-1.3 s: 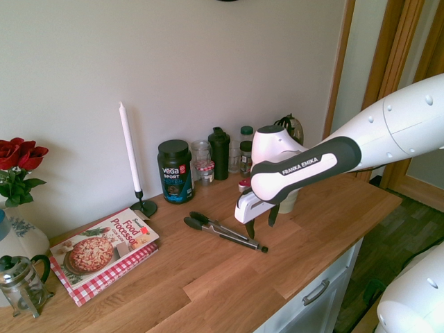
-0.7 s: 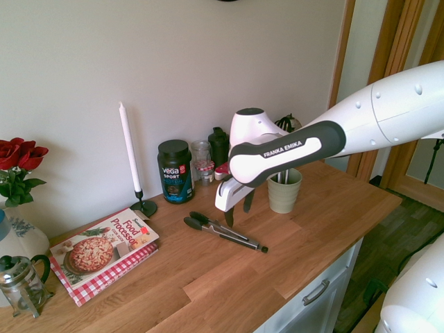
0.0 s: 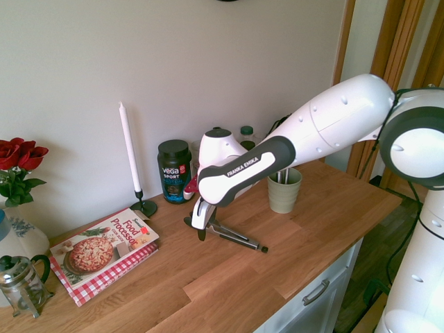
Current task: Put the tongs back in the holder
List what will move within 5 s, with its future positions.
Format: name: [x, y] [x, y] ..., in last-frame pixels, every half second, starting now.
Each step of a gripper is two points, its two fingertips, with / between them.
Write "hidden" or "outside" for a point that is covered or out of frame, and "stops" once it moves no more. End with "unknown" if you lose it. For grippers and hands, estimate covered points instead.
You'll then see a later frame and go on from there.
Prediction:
metal tongs with black tips: [223, 231] [223, 231] [224, 230] [224, 230] [224, 229] [217, 199] [232, 148] [258, 115] [277, 126] [279, 153] [278, 164]
robot gripper: [202, 241]/[212, 223] [202, 245]/[212, 227] [203, 242]/[211, 228] [206, 238]/[210, 230] [209, 234]/[211, 228] [209, 196]/[212, 191] [228, 146]/[232, 142] [255, 114]/[260, 110] [274, 123]/[278, 119] [275, 151]/[279, 147] [273, 161]/[282, 153]

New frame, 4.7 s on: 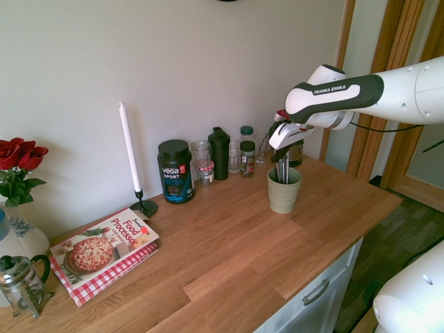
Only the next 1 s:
robot gripper: [274, 162]/[279, 157] [272, 160]/[285, 149] [268, 166]/[290, 154]

